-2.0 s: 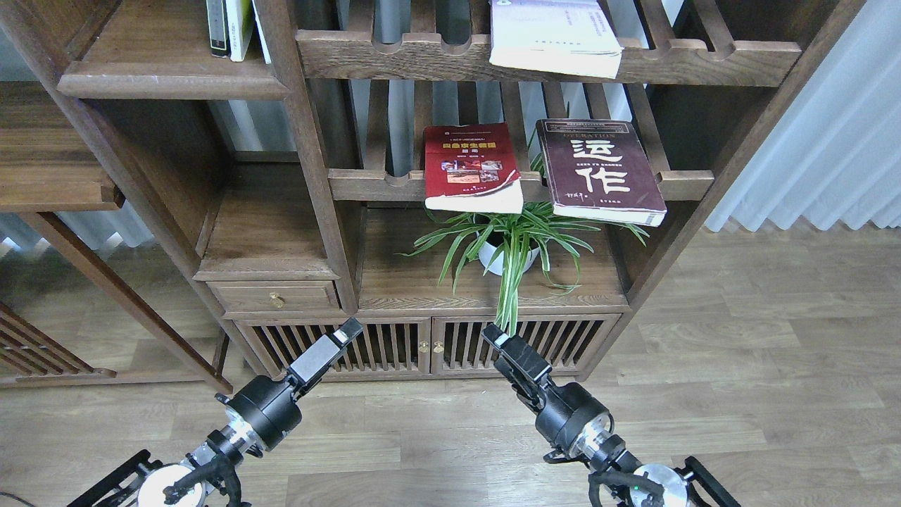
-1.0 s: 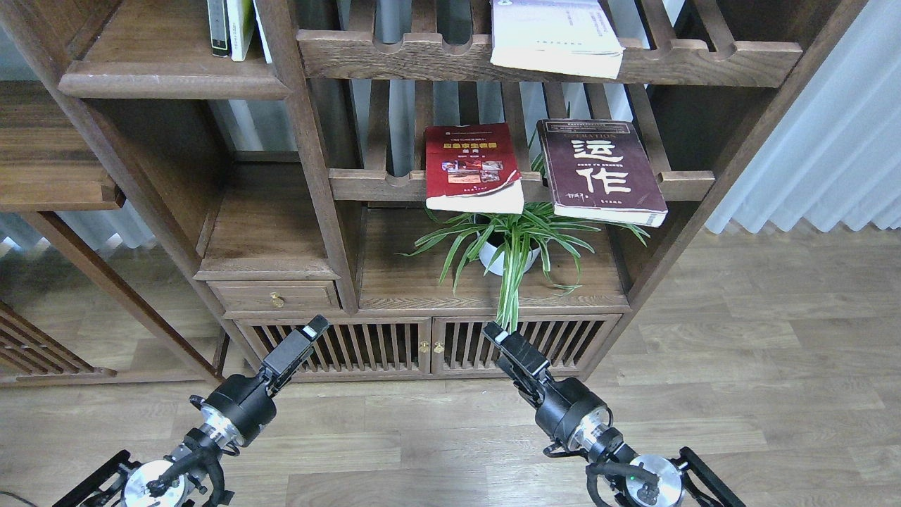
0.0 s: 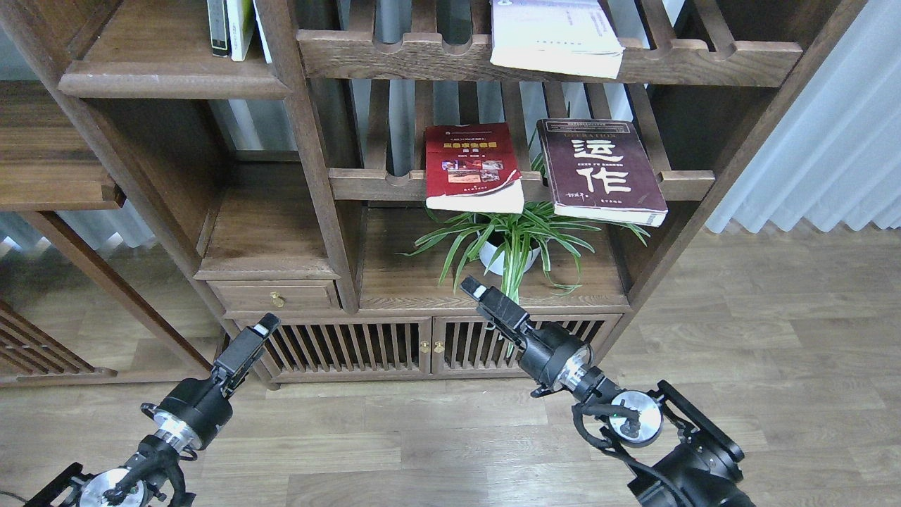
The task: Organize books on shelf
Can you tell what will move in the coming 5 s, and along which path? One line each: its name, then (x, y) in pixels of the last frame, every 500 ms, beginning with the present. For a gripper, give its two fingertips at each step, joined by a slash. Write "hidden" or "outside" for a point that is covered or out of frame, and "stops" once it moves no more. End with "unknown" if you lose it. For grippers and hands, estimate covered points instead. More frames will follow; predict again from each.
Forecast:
maroon book with large white characters: (600, 170) (600, 170) (600, 170) (600, 170) (600, 170) (600, 170) (600, 170) (600, 170) (596, 168) (573, 226) (498, 328)
robot's left gripper: (247, 313)/(295, 350) (227, 312)/(277, 346) (199, 313)/(252, 345) (204, 315)/(256, 348) (205, 315)/(257, 347) (200, 317)/(252, 349) (198, 316)/(251, 348) (198, 316)/(250, 348) (188, 313)/(242, 345) (200, 333)/(252, 364) (218, 374)/(263, 408)
robot's right gripper: (499, 269)/(460, 312) (533, 248)/(490, 285) (530, 251)/(487, 290) (589, 202)/(534, 221) (620, 211)/(565, 221) (636, 232)/(582, 233) (631, 194)/(578, 191) (612, 192)/(610, 191) (606, 191)/(604, 190) (587, 268)/(585, 268) (553, 361)/(550, 362)

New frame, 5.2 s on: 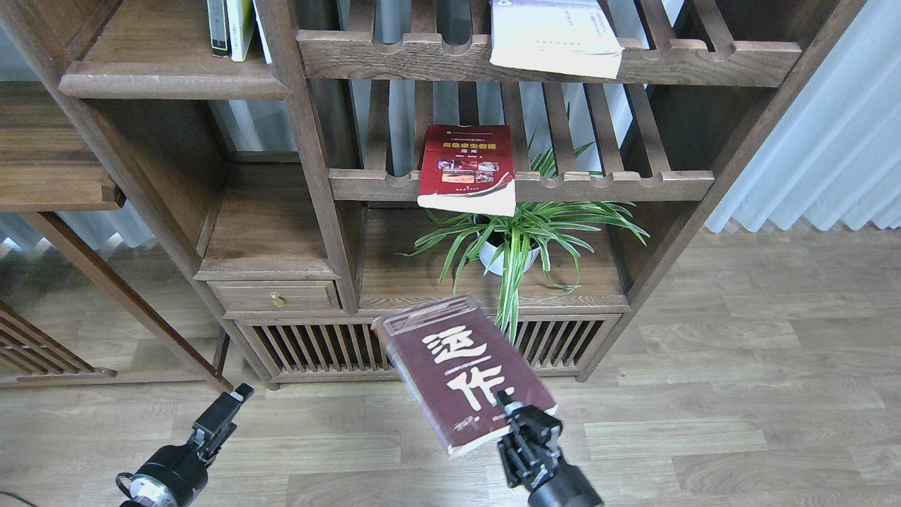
maroon book with large white characters: (465, 375) (429, 400) (417, 415) (409, 423) (409, 426) (401, 428) (312, 364) (172, 197) (117, 70) (90, 16) (83, 12)
robot's left gripper: (225, 386)/(270, 420) (302, 386)/(347, 422) (334, 379)/(379, 414) (371, 406)/(400, 431) (359, 398)/(375, 408) (370, 405)/(373, 407) (289, 373)/(292, 376) (118, 158)/(123, 161) outside outside outside
robot's right gripper: (500, 394)/(496, 396) (464, 422)/(459, 425) (453, 435)/(448, 438) (446, 445)/(440, 449) (446, 448)/(439, 452) (468, 442)/(426, 469) (486, 436)/(440, 468) (495, 432)/(451, 464) (501, 418)/(456, 448) (504, 409)/(459, 438) (506, 408)/(460, 436)

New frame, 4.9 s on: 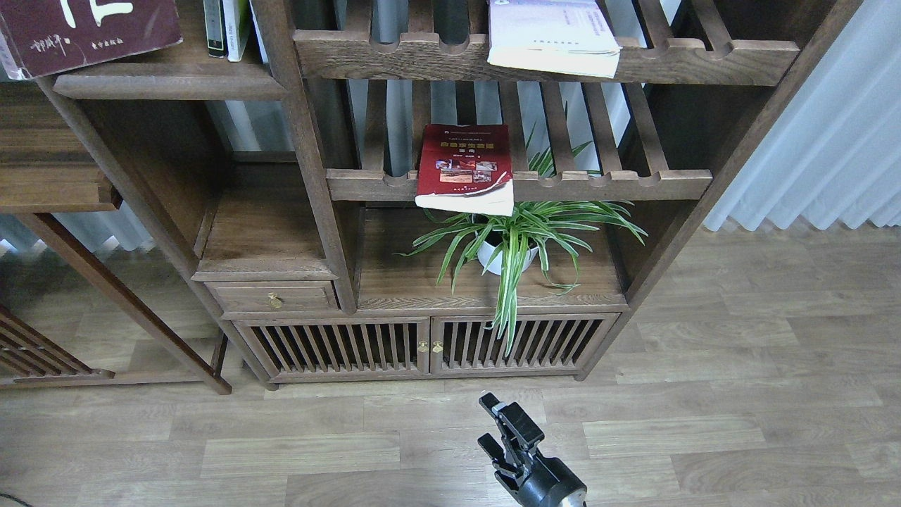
maroon book with large white characters: (85, 14) (77, 6) (70, 1) hidden hidden (179, 11) (182, 24) stops
robot's left gripper: outside outside outside outside outside outside outside outside (97, 90)/(171, 155) (111, 159)/(184, 206) (71, 166)/(150, 209)
robot's right gripper: (504, 408)/(459, 436) (507, 398)/(461, 425) (494, 365)/(448, 394) (491, 344)/(444, 373) (488, 334)/(442, 363) (491, 332)/(444, 360) (514, 307)/(465, 330) (505, 296)/(455, 320) (514, 336)/(464, 358) (592, 271)/(542, 302) (535, 164)/(479, 203)

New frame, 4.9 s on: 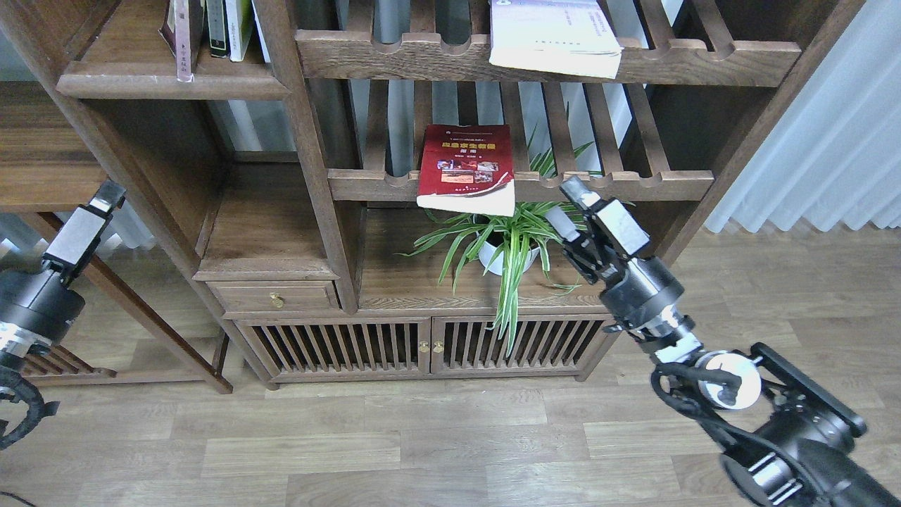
white book: (553, 31) (553, 31) (553, 31) (553, 31) (551, 30) (546, 53) (585, 188) (536, 299) (500, 335) (488, 341) (455, 385)
robot's left gripper: (80, 168)/(157, 212) (49, 161)/(131, 203) (43, 159)/(126, 201) (43, 161)/(126, 203) (42, 162)/(125, 204) (41, 171)/(123, 211) (126, 203)/(199, 231) (298, 259)/(355, 289) (399, 304)/(452, 341) (409, 330)/(458, 366) (424, 348)/(453, 370)
robot's right gripper: (575, 174)/(519, 215) (458, 144)/(398, 182) (534, 71)/(471, 93) (573, 39)/(521, 52) (575, 41)/(568, 42) (556, 46)/(551, 47) (604, 213)/(600, 215) (565, 325)/(561, 326) (526, 354)/(522, 356) (502, 369)/(498, 371) (487, 396)/(483, 400)

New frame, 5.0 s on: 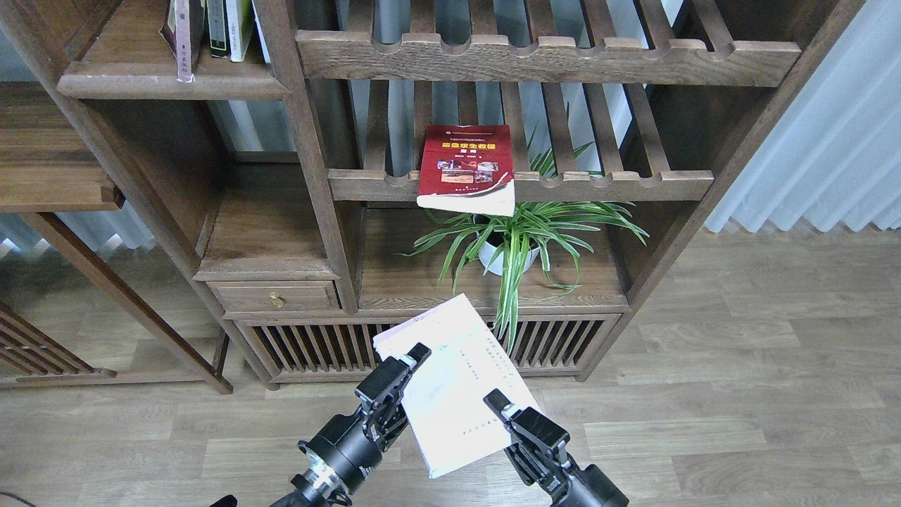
maroon book with large white characters: (183, 25) (183, 25) (183, 25) (183, 25) (183, 25) (183, 25) (166, 25) (148, 20) stops
white book: (456, 384) (444, 383) (433, 374) (263, 237) (110, 55) (113, 16) (113, 6) (113, 2) (110, 0) (143, 0) (167, 8)
robot's left gripper: (423, 346)/(453, 369) (432, 368)/(443, 376) (416, 347)/(420, 350) (222, 195)/(227, 198) outside outside outside outside outside outside outside
robot's right gripper: (487, 395)/(483, 398) (483, 403)/(478, 408) (506, 391)/(461, 432) (509, 393)/(463, 435) (509, 392)/(463, 434) (508, 390)/(462, 431) (512, 386)/(466, 426) (512, 385)/(466, 425) (511, 382)/(465, 423) (505, 360)/(458, 400) (503, 357)/(457, 397)

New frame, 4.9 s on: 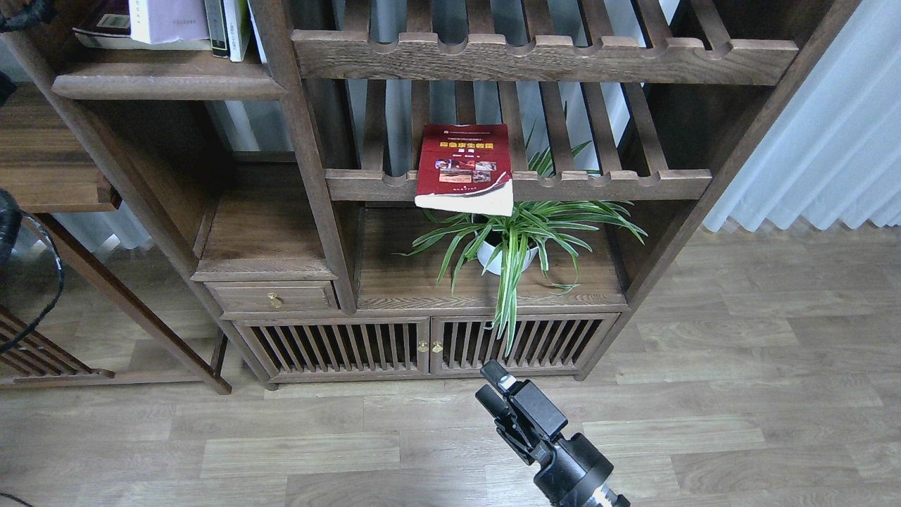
white book: (166, 7) (170, 14) (169, 21) (164, 7) hidden hidden hidden (187, 3) (179, 11) (160, 10) (160, 10)
robot's right gripper: (503, 357)/(456, 398) (505, 356)/(458, 396) (505, 356)/(459, 396) (506, 355)/(459, 395) (502, 351)/(455, 391) (497, 324)/(449, 362) (497, 338)/(448, 373) (503, 366)/(454, 398) stops

